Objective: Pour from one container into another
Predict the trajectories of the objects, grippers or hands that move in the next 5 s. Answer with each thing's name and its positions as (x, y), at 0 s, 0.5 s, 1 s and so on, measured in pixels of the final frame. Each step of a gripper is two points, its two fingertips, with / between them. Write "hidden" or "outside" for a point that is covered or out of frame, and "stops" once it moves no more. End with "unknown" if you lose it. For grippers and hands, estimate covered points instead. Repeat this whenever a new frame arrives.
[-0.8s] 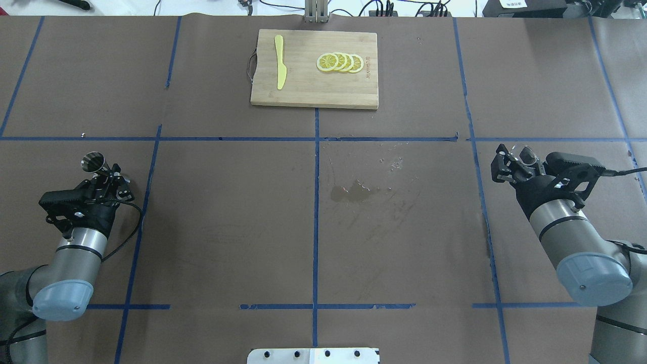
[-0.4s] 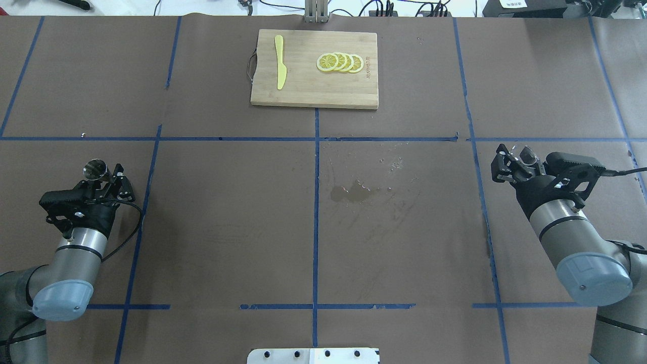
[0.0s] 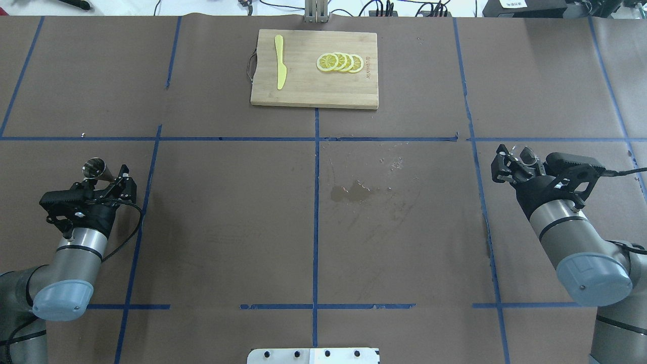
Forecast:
small clear glass: (518, 158) (519, 160) (518, 169) (518, 180) (516, 191) (513, 202) (512, 204) (508, 206) stops
robot's left gripper: (101, 168)/(125, 166) (96, 173)/(135, 171) (89, 184)/(129, 186) (78, 196)/(119, 201) (79, 202)/(119, 210) stops
robot's right gripper: (499, 148)/(520, 151) (501, 150)/(522, 153) (506, 151)/(526, 155) (508, 163)/(527, 167) (500, 184)/(520, 187) (499, 191)/(518, 193) (500, 192)/(520, 195) (495, 194)/(531, 198) (485, 192)/(521, 197) (495, 196)/(533, 200) (510, 203)/(551, 205)

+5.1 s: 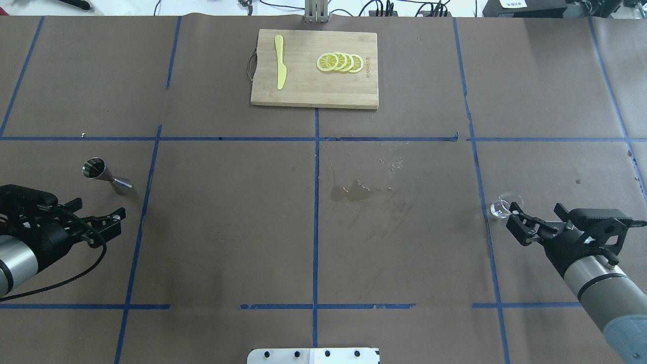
robot's left gripper: (84, 201)/(124, 210) (79, 193)/(118, 205) (49, 168)/(89, 185) outside/(16, 154) outside outside outside outside outside stops
robot's right gripper: (512, 204)/(553, 206) (535, 197)/(582, 197) (601, 180)/outside outside outside outside outside outside outside outside outside

